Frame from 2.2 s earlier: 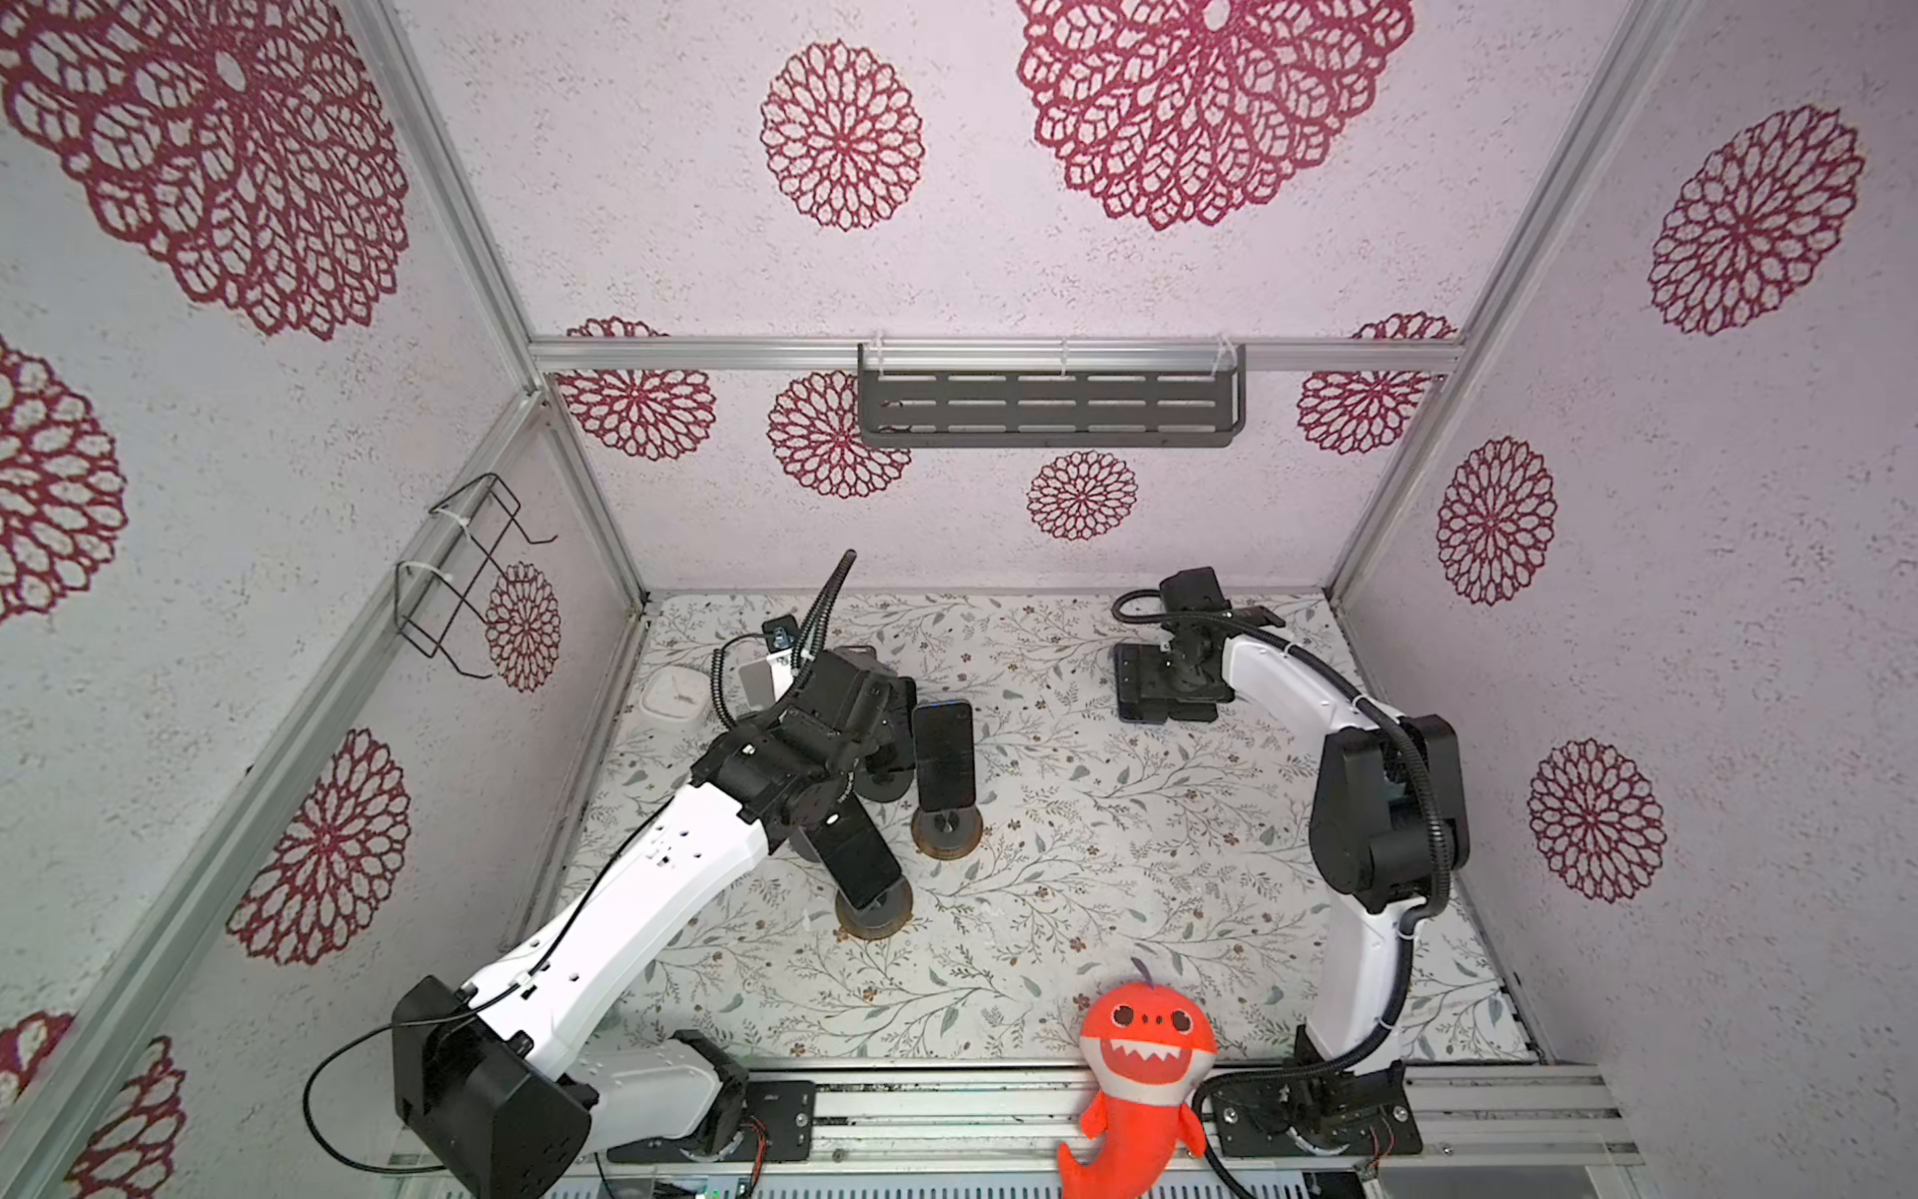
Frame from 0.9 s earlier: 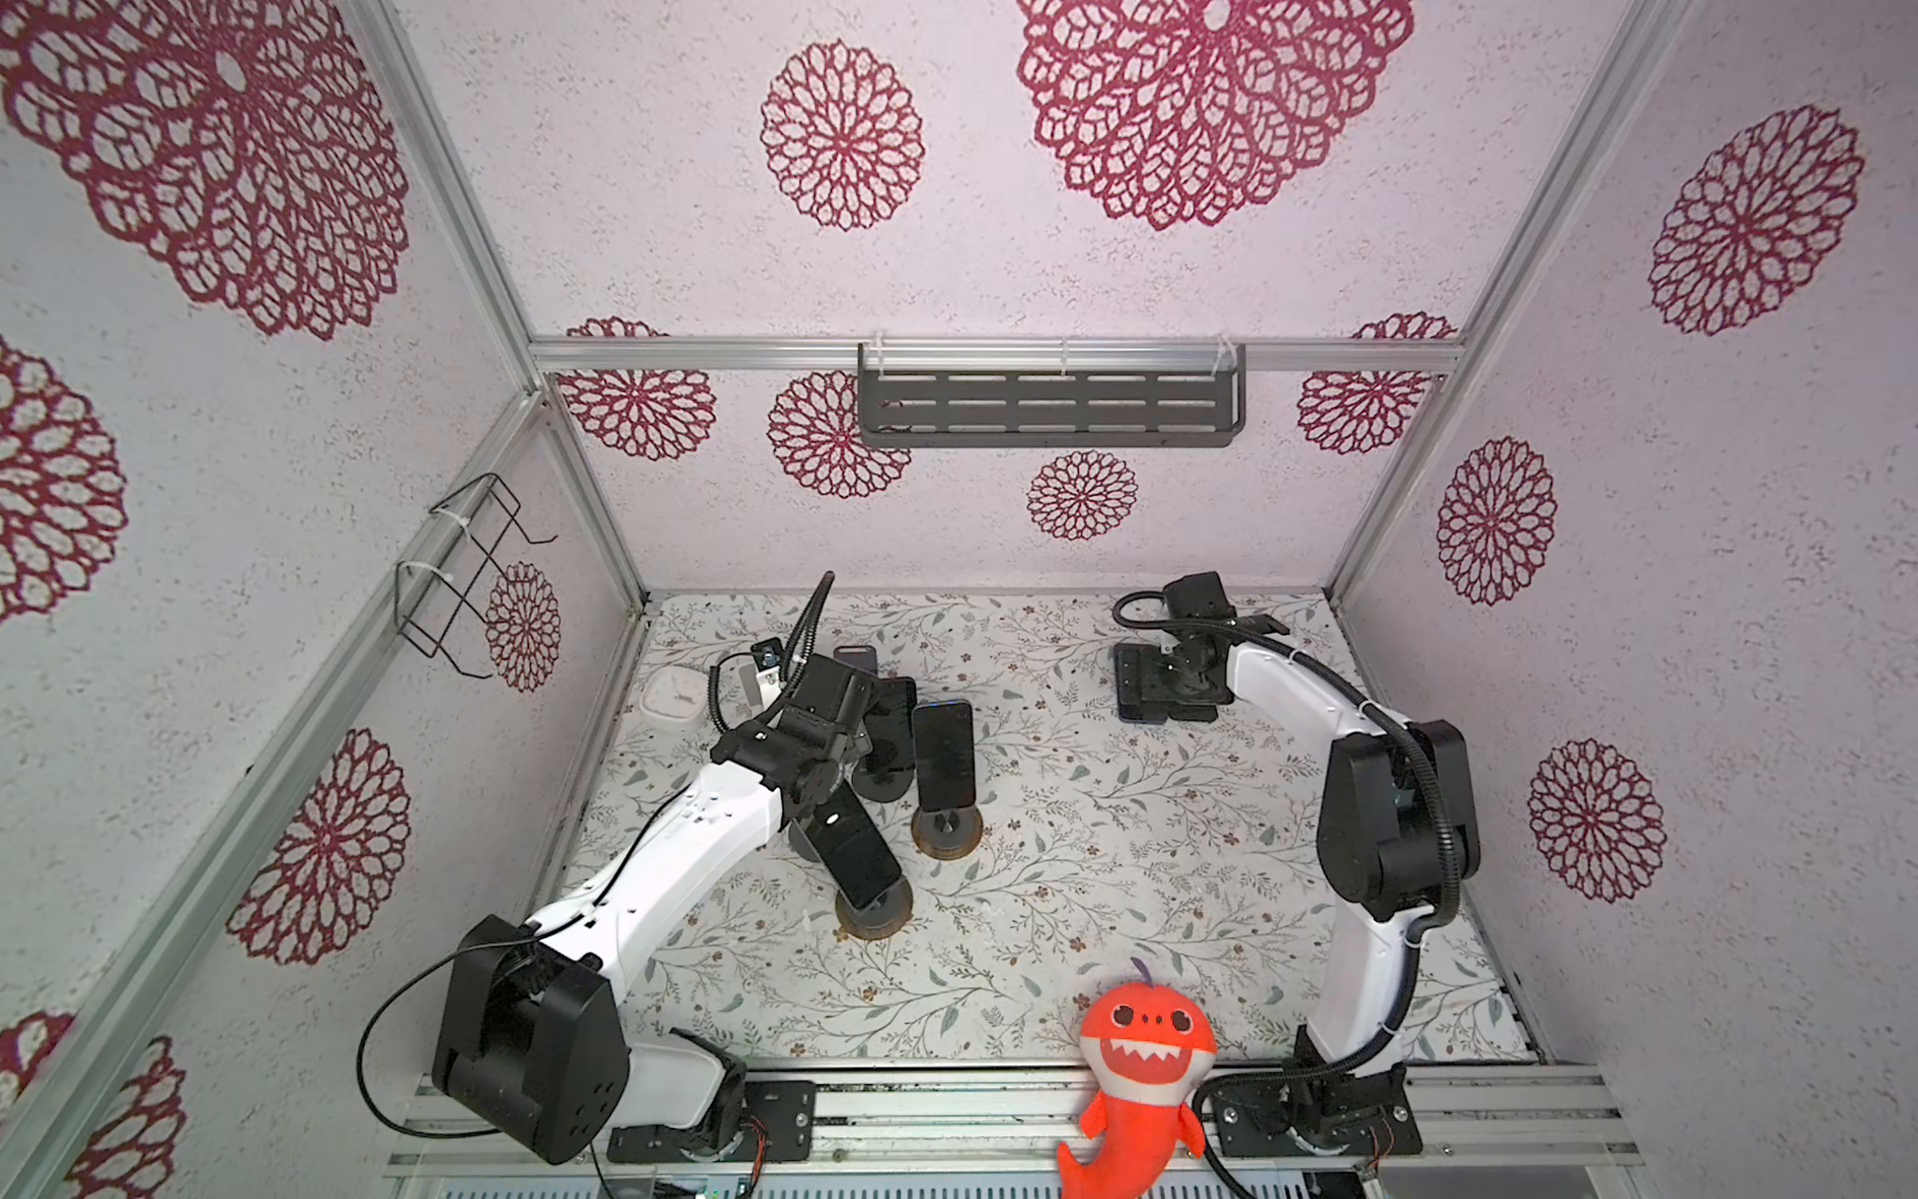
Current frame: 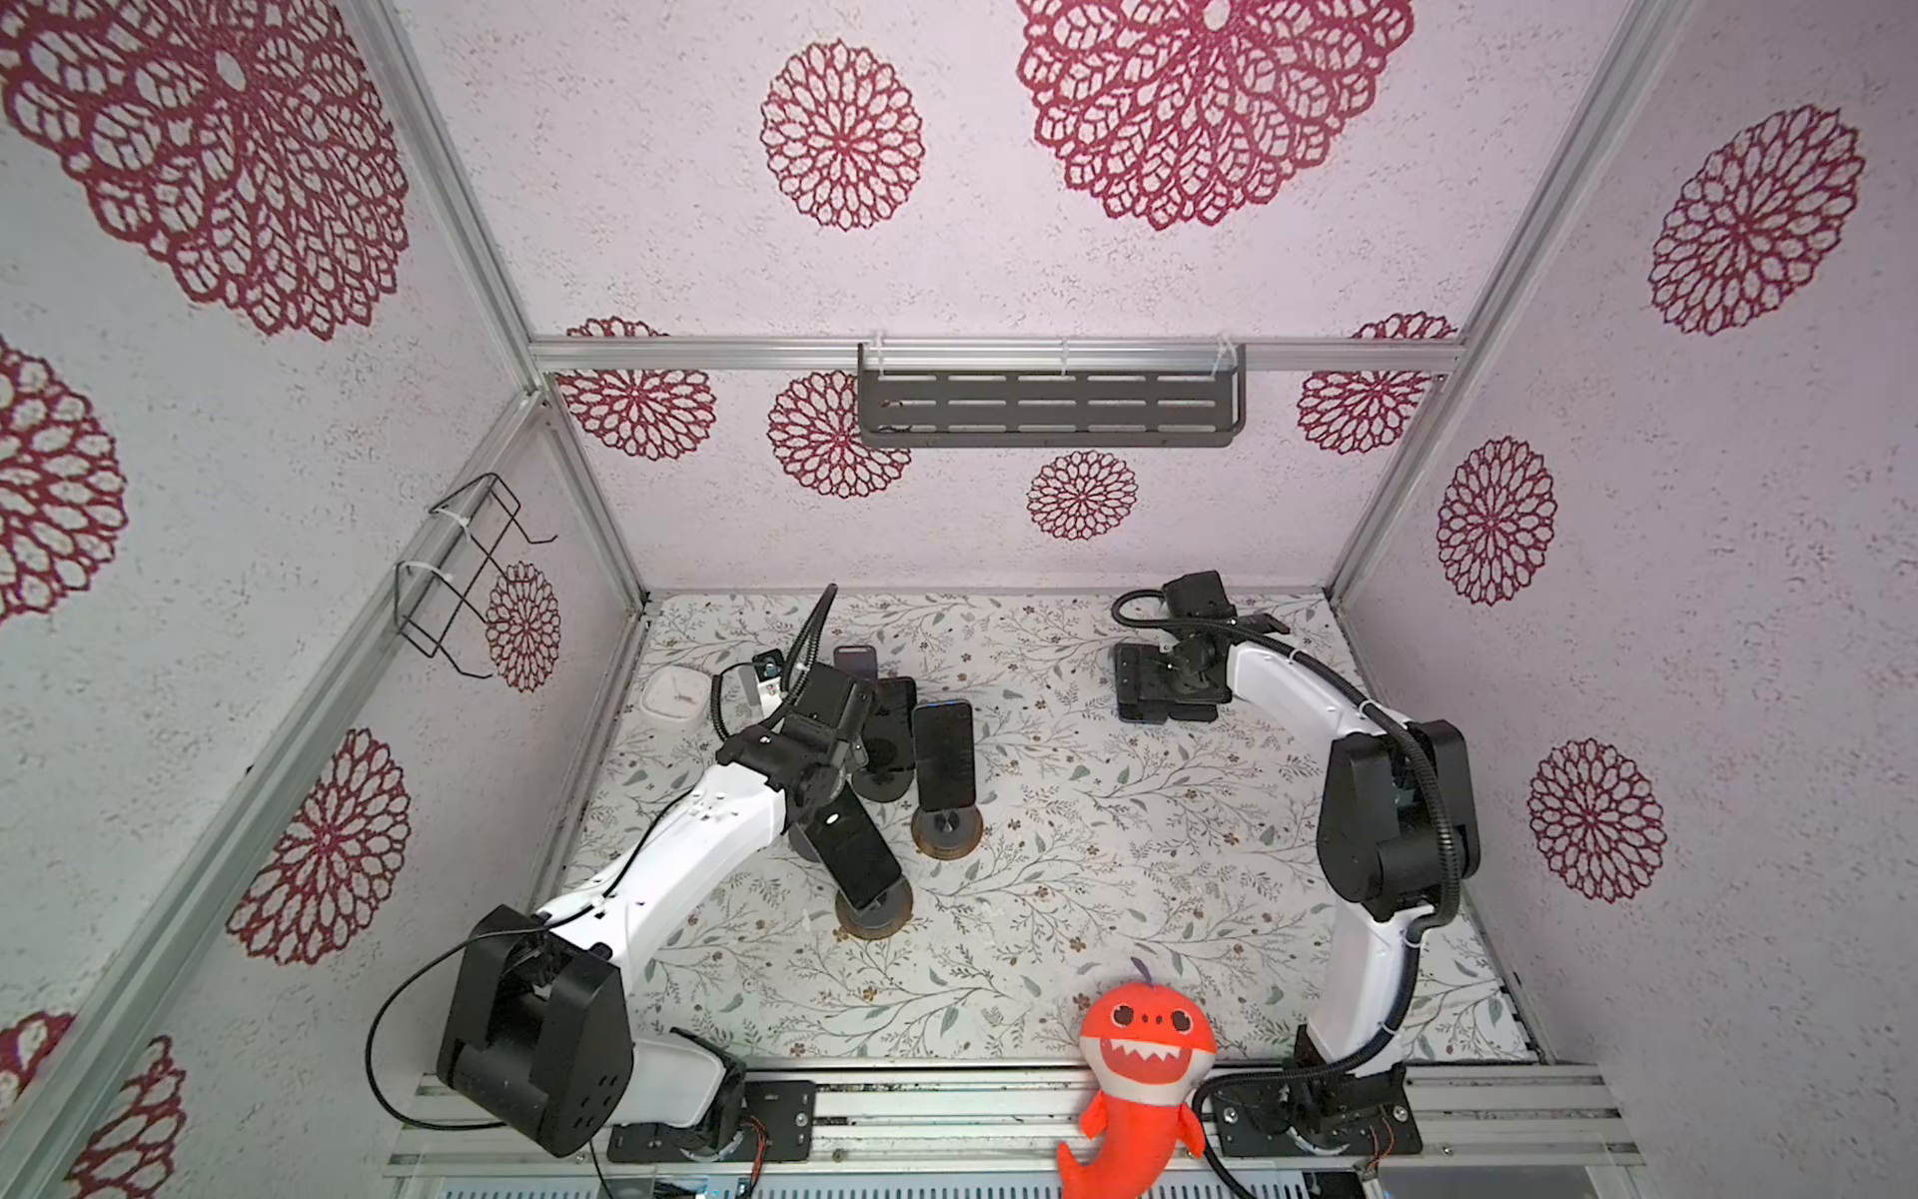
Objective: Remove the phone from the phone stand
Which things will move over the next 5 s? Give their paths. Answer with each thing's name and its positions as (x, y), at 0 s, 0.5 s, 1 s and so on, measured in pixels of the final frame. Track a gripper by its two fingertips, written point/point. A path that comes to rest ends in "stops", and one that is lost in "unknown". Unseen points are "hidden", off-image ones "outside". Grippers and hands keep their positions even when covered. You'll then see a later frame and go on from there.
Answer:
black phone: (770, 692) (770, 692) (770, 680) hidden (881, 632) (932, 641) (929, 641) (957, 609) (972, 593) stops
robot's left gripper: (759, 761)/(829, 734) (762, 760)/(823, 736) (761, 742)/(822, 719) (751, 661)/(819, 640) (823, 599)/(890, 584) (881, 606)/(941, 590) (888, 600)/(946, 584) (863, 594)/(923, 569) (926, 562)/(958, 553) (951, 550)/(968, 547) (965, 550)/(967, 549)
robot's right gripper: (1123, 684)/(1190, 686) (1123, 684)/(1190, 686) (1123, 684)/(1190, 686) (1116, 673)/(1181, 672) (1039, 620)/(1087, 586) (945, 673)/(975, 640) (944, 656)/(948, 652) (962, 649)/(966, 645) (998, 623)/(1001, 621) stops

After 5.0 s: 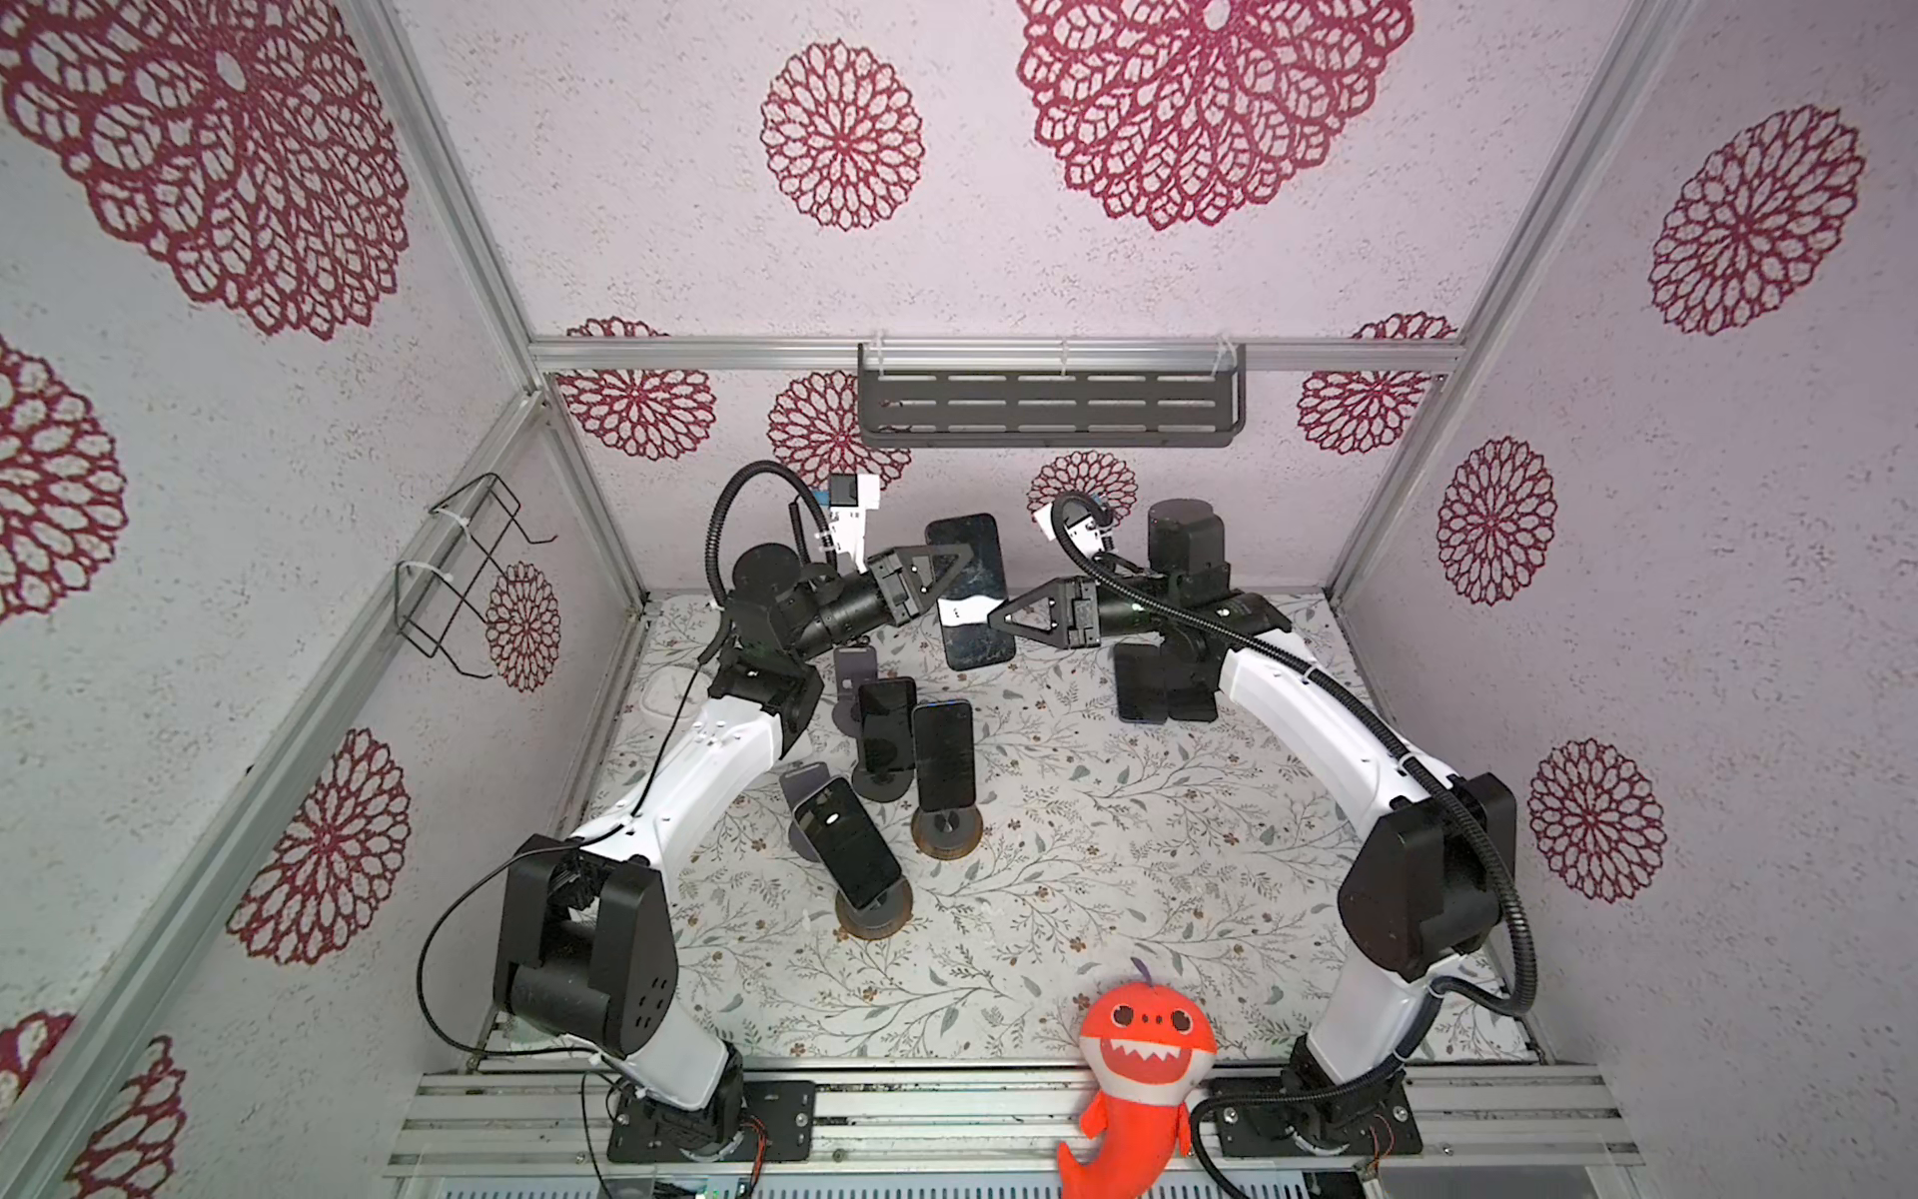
black phone: (968, 591) (959, 591) (980, 614) (988, 615) (996, 616) (1004, 617) (1112, 623) (1108, 658) (1103, 674) stops
robot's left gripper: (965, 550)/(967, 549) (954, 555)/(957, 553) (971, 579)/(976, 577) (976, 584)/(982, 582) (975, 585)/(981, 584) (945, 575)/(1010, 563) (781, 572)/(856, 546) (748, 634)/(828, 614) stops
robot's right gripper: (992, 619)/(994, 617) (1044, 611)/(1072, 613) (972, 634)/(1030, 610) (961, 667)/(1013, 645) (962, 665)/(1006, 648) (987, 657)/(1035, 643) (1089, 663)/(1142, 661) (1096, 673)/(1146, 674) (1087, 689)/(1135, 692) (1073, 696)/(1120, 697) (1072, 697)/(1118, 698)

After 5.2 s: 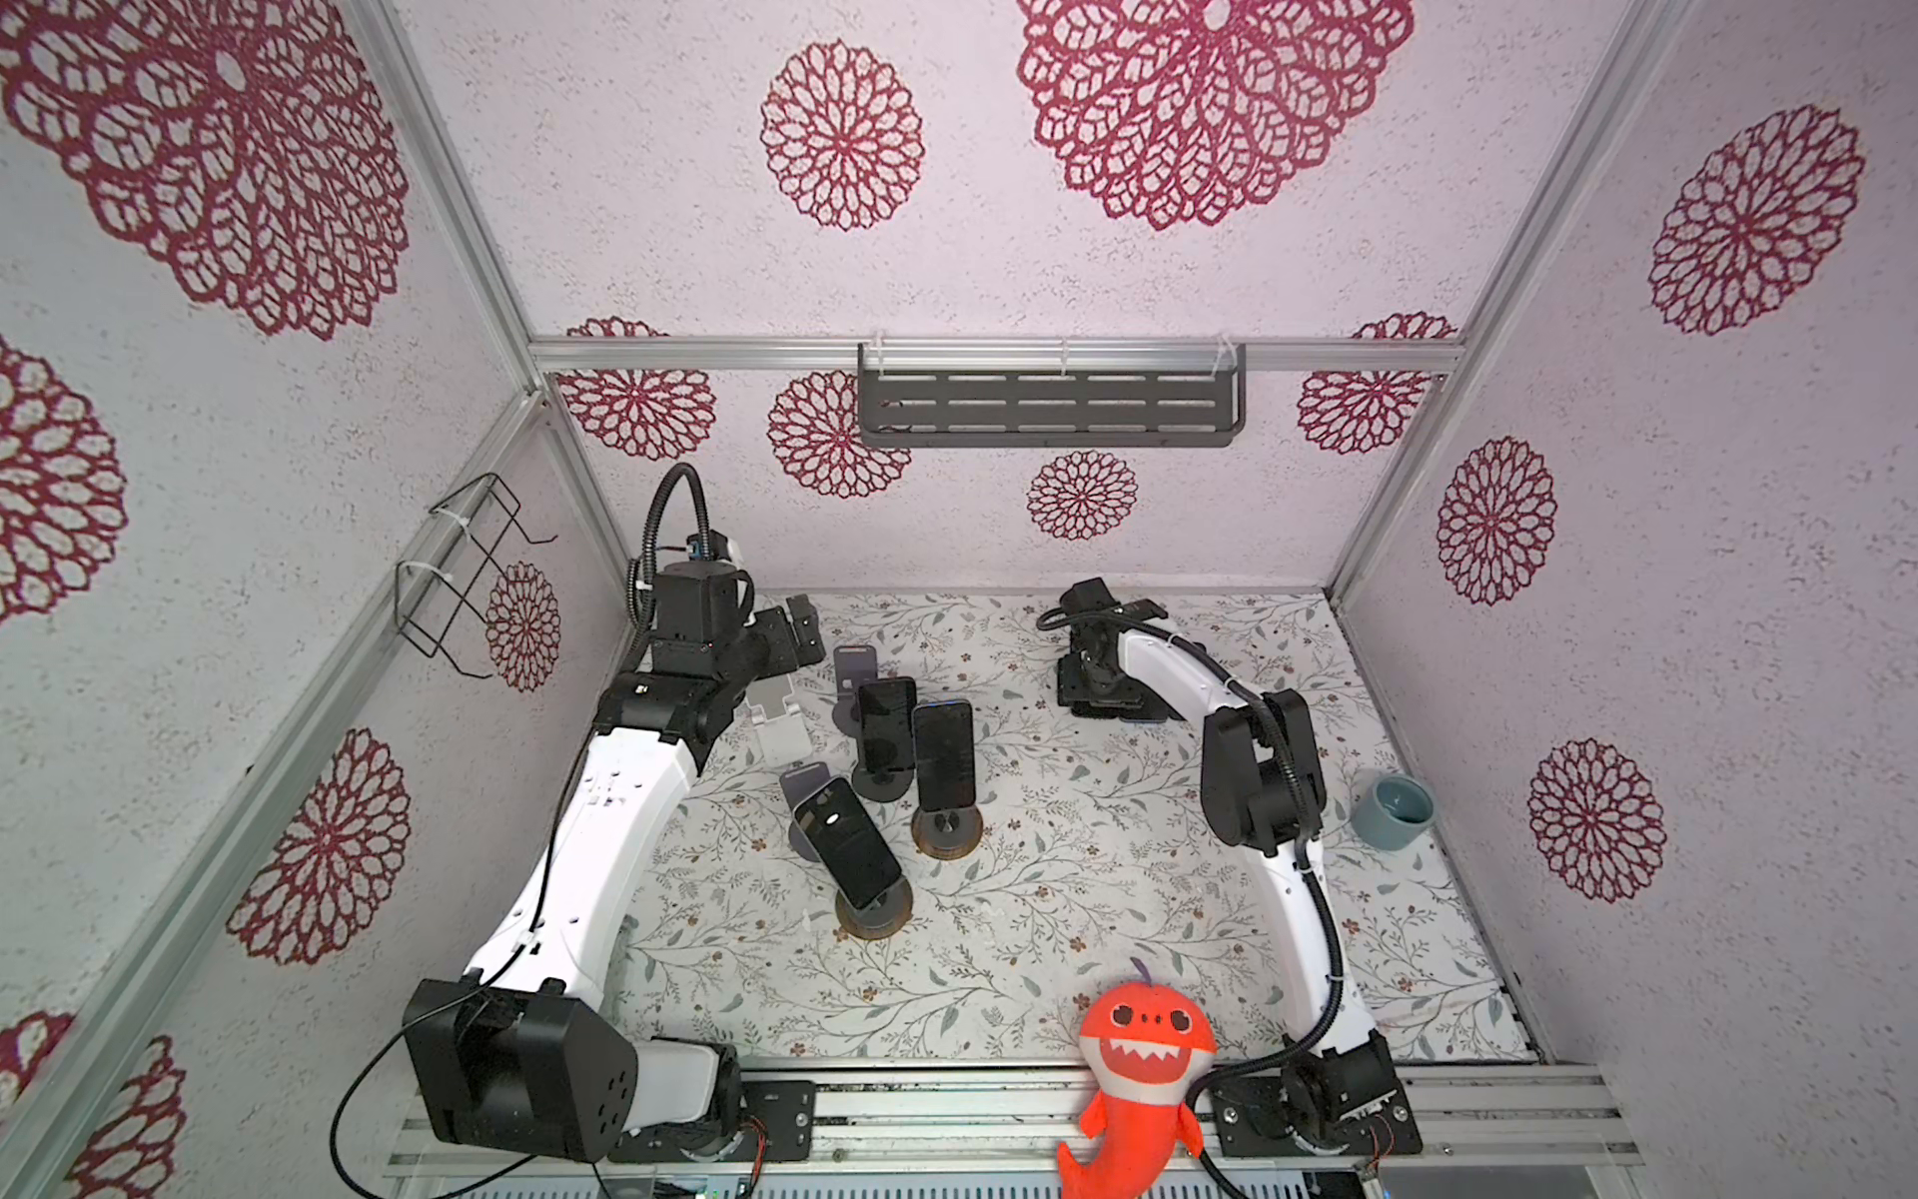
robot's left gripper: (735, 634)/(813, 614) (734, 634)/(812, 614) (734, 634)/(811, 614) (734, 640)/(816, 624) (786, 681)/(868, 668) (783, 781)/(856, 763) (782, 817)/(833, 791) (796, 813)/(832, 795) (805, 809)/(834, 796) (811, 802)/(831, 793) (822, 785)/(839, 778)
robot's right gripper: (1072, 698)/(1119, 699) (1069, 699)/(1120, 700) (1067, 699)/(1120, 700) (1071, 658)/(1139, 657) (1083, 690)/(1151, 684) (1088, 687)/(1156, 681) (1072, 688)/(1136, 682) stops

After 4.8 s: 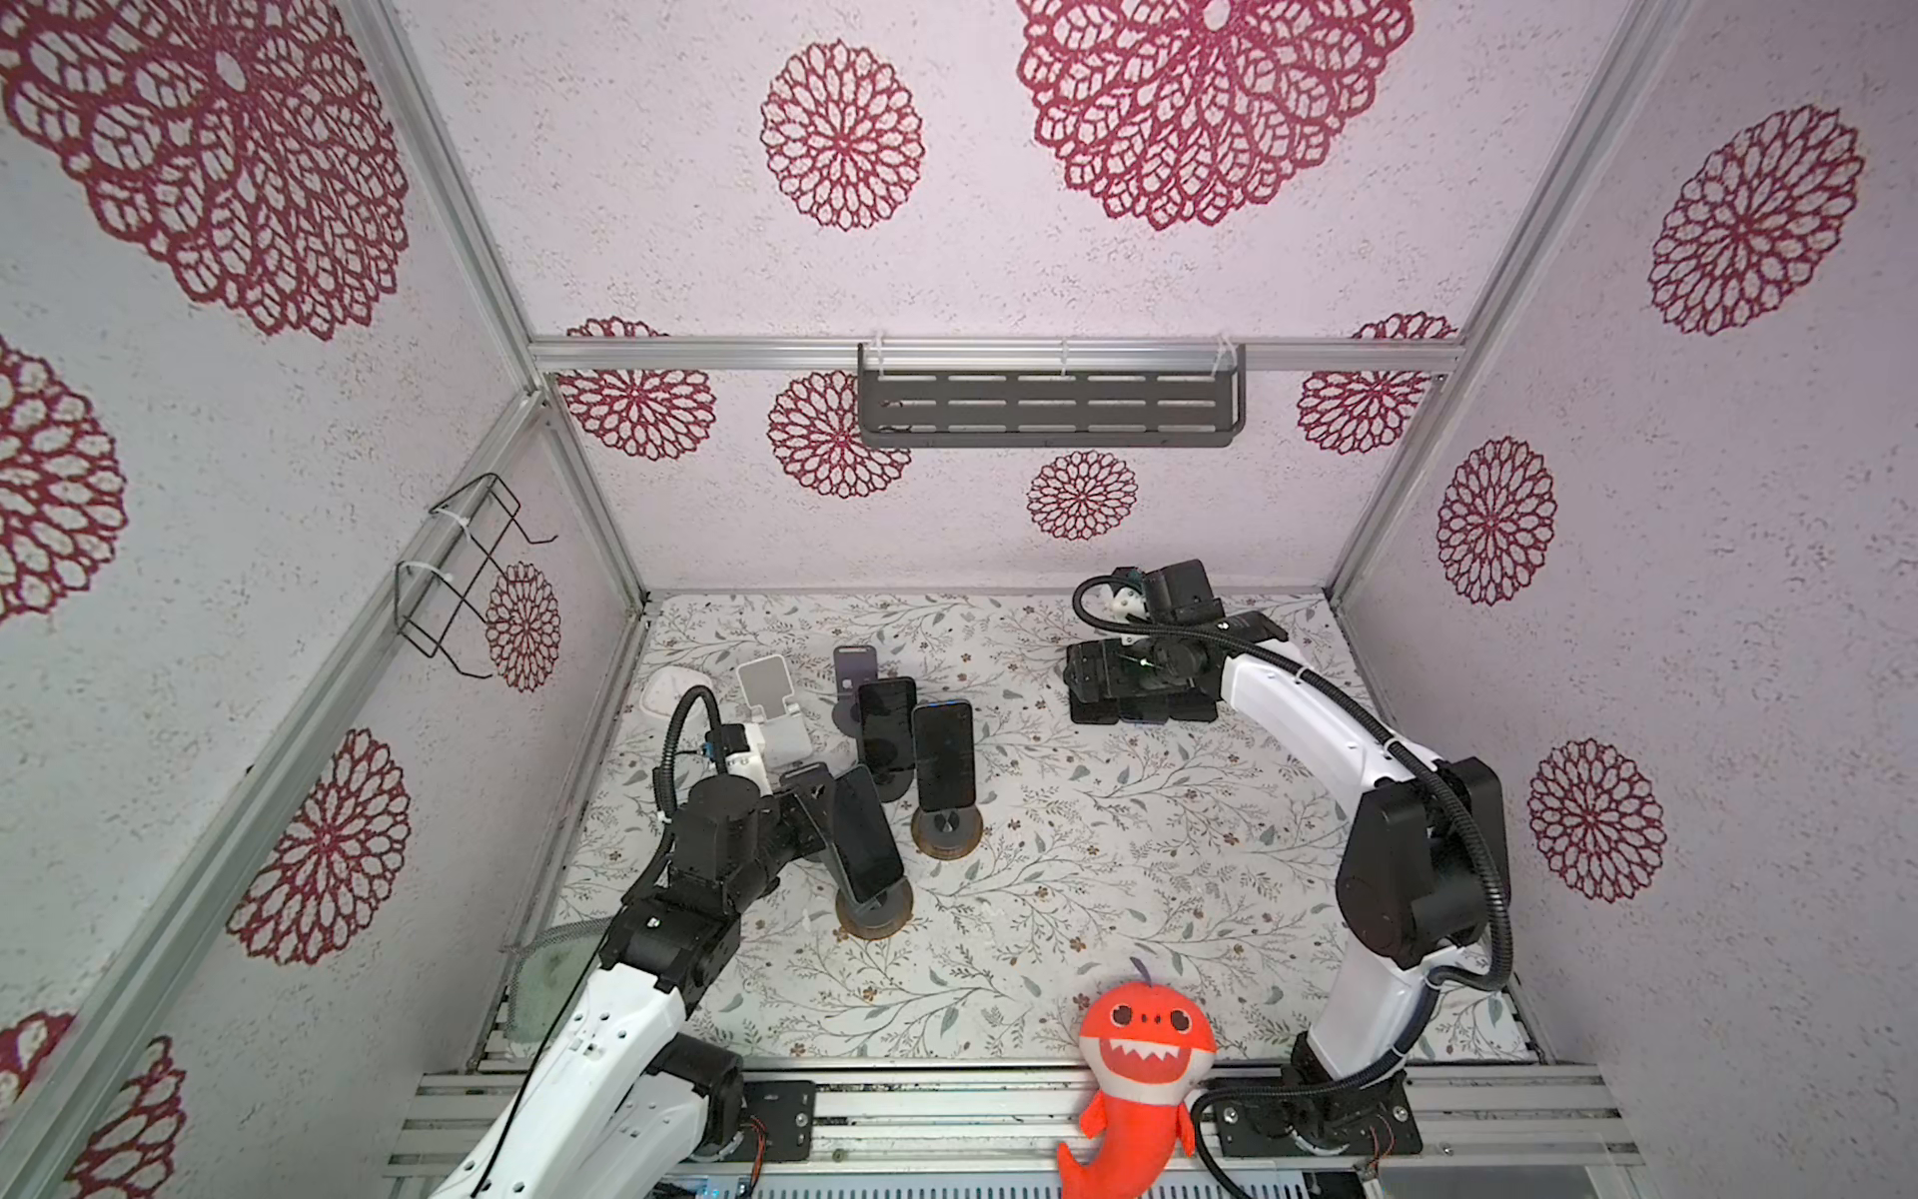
black phone: (863, 833) (865, 832) (858, 838) (857, 837) (860, 834) (858, 828) (871, 804) (888, 775) (903, 751) (906, 747) (911, 739)
robot's left gripper: (817, 788)/(834, 781) (822, 789)/(845, 780) (819, 803)/(850, 791) (823, 802)/(843, 795) (825, 801)/(836, 797) (826, 796)/(835, 794) (832, 753)/(840, 750) (847, 708)/(856, 704) (860, 691)/(868, 688) stops
robot's right gripper: (1066, 677)/(1129, 672) (1067, 677)/(1130, 672) (1067, 677)/(1130, 672) (1065, 679)/(1127, 673) (1061, 674)/(1124, 667) (1059, 681)/(1121, 670) (1024, 686)/(1081, 653) (936, 737)/(977, 673) (896, 777)/(930, 711) (872, 768)/(910, 712) (871, 760)/(904, 716)

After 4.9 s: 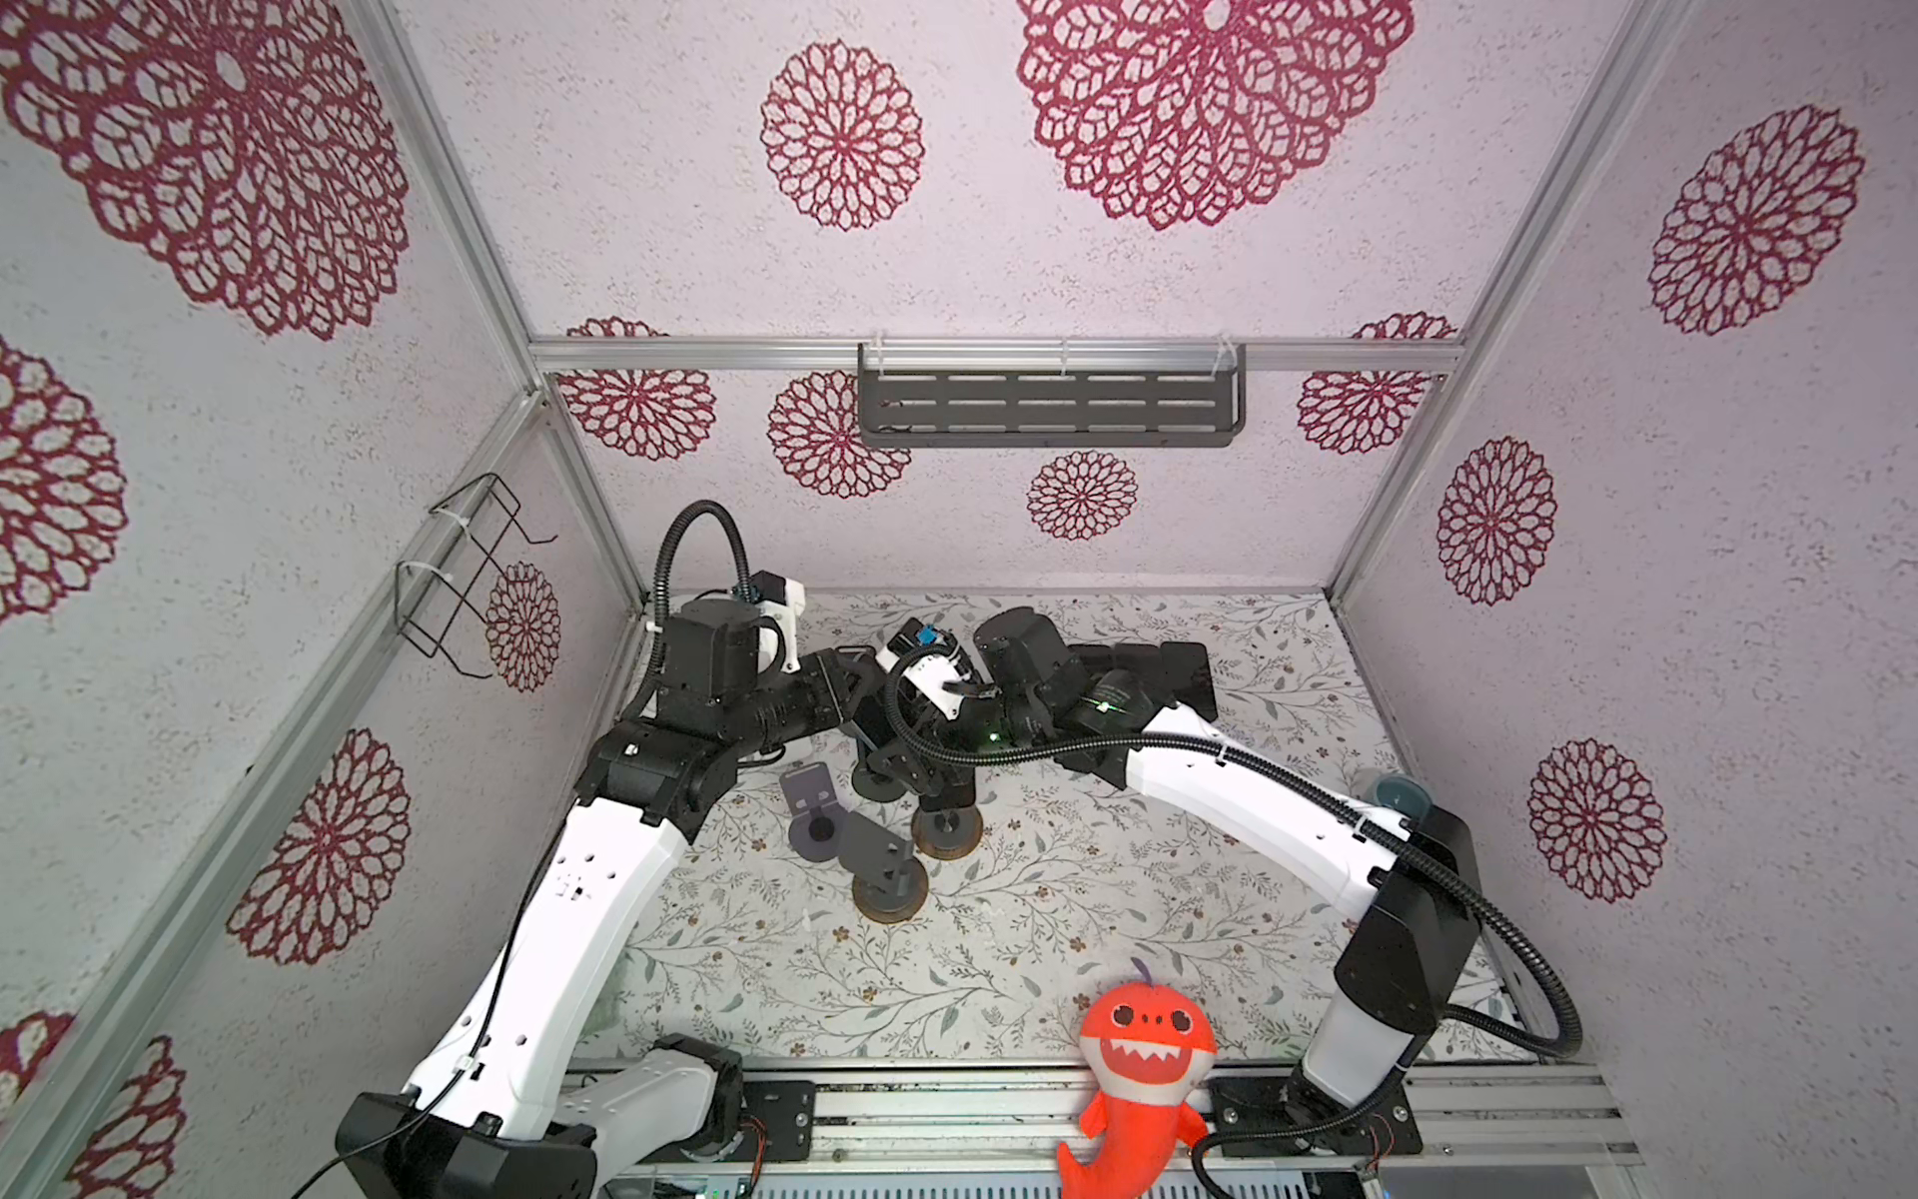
black phone: (908, 743) (923, 719) (938, 695) (1164, 704) (1190, 739) (1210, 767) stops
robot's left gripper: (863, 677)/(871, 674) (852, 676)/(882, 664) (805, 637)/(865, 613) (811, 615)/(877, 599) (802, 642)/(872, 635) (789, 650)/(856, 642) stops
robot's right gripper: (872, 761)/(906, 715) (871, 757)/(904, 716) (919, 720)/(960, 690) (1144, 717)/(1199, 709) (1191, 792)/(1244, 792) (1183, 778)/(1235, 779) (1181, 778)/(1232, 779) (1181, 775)/(1232, 777) (1179, 771)/(1230, 774) stops

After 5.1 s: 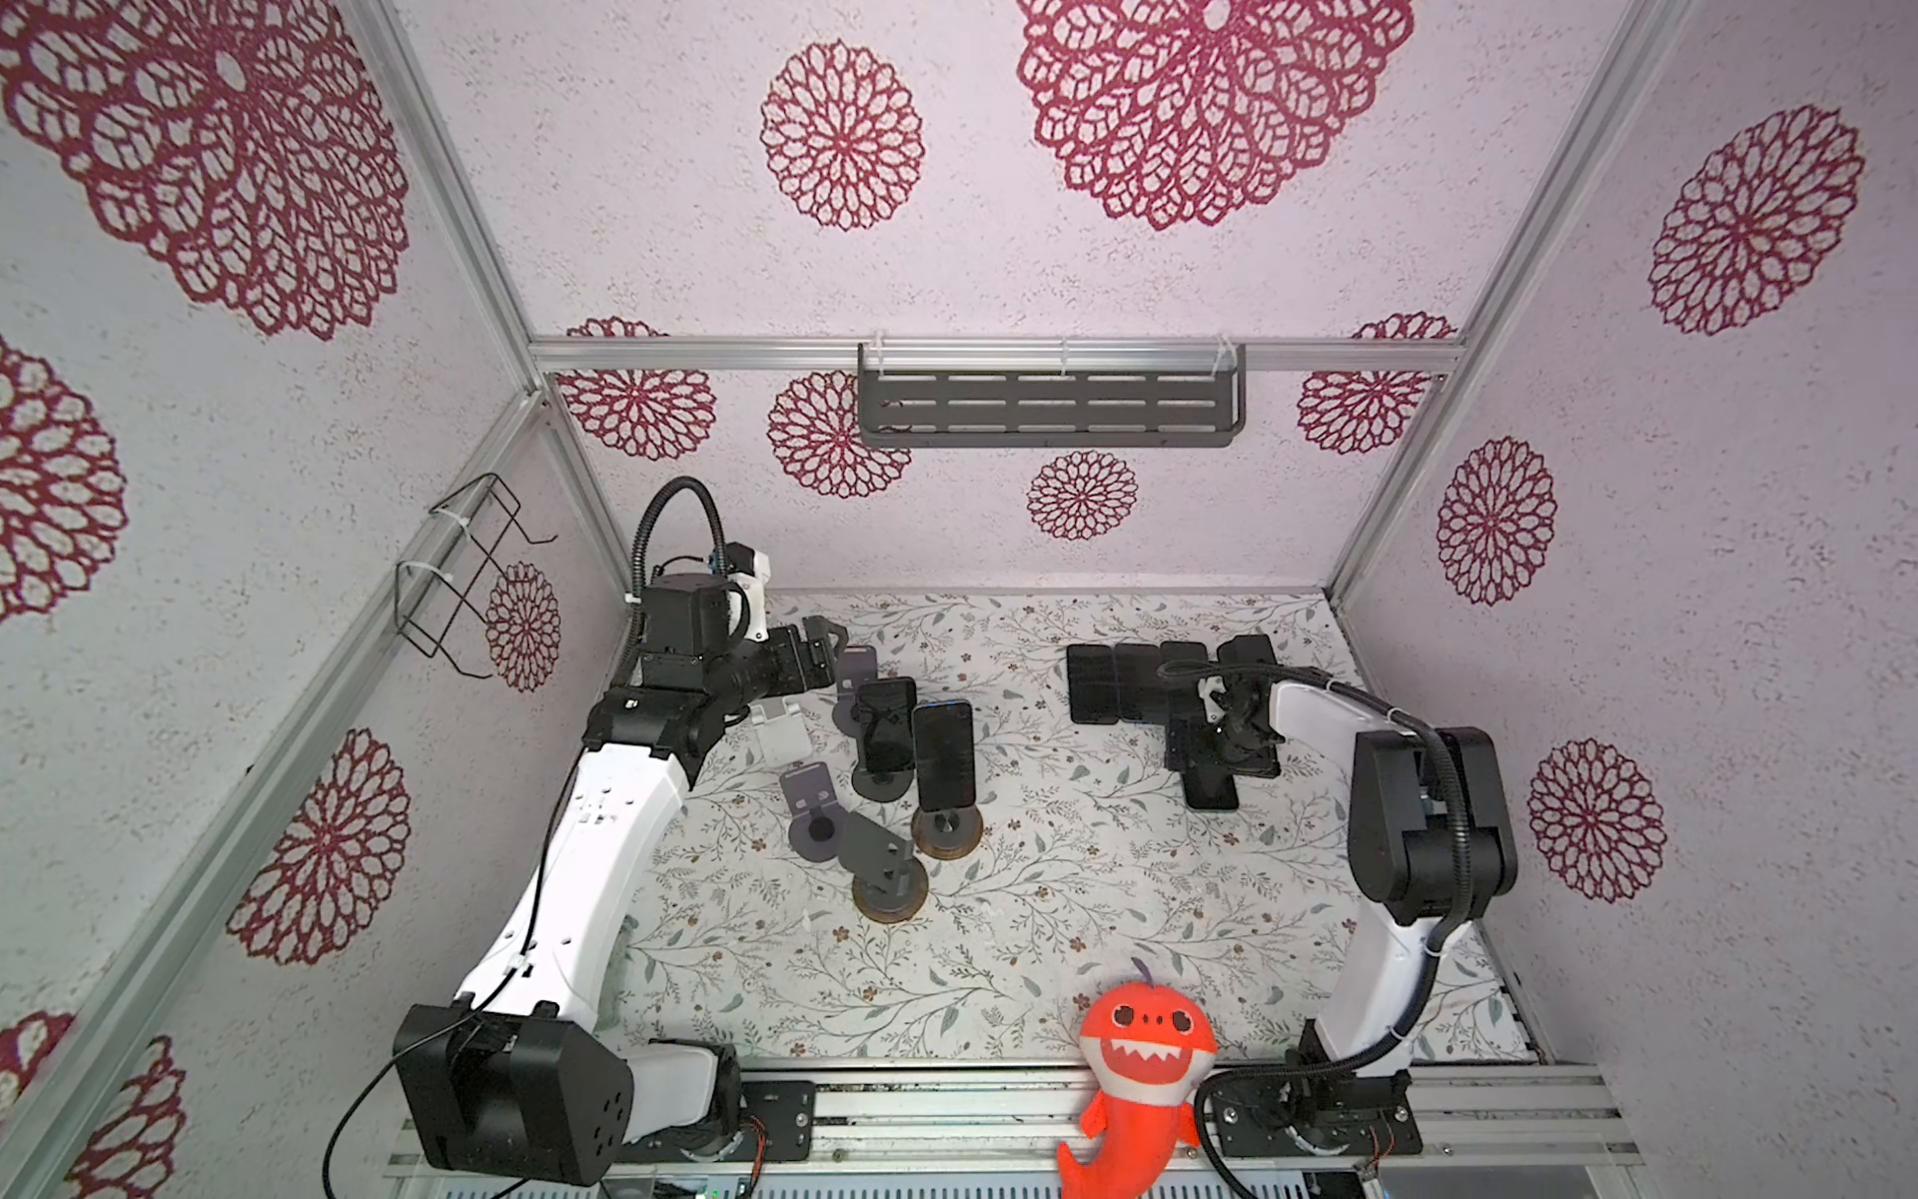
black phone: (944, 755) (944, 755) (944, 755) (944, 755) (944, 755) (944, 753) (945, 748) (946, 743) (951, 733) (960, 714) (957, 708)
robot's left gripper: (780, 645)/(845, 635) (823, 662)/(902, 664) (881, 682)/(951, 684) (894, 703)/(966, 702) (909, 709)/(985, 709) (908, 716)/(978, 713) (912, 717)/(972, 714) (910, 719)/(971, 717) (917, 693)/(978, 690) (917, 670)/(974, 657) (922, 662)/(977, 648)
robot's right gripper: (1168, 763)/(1235, 769) (1179, 716)/(1249, 729) (1162, 722)/(1226, 737) (1164, 730)/(1228, 745) (1164, 733)/(1228, 748) (1163, 732)/(1227, 746) (1163, 731)/(1227, 746) (1151, 726)/(1211, 739) (1089, 712)/(1126, 709) (996, 733)/(1017, 708) (974, 712)/(975, 709)

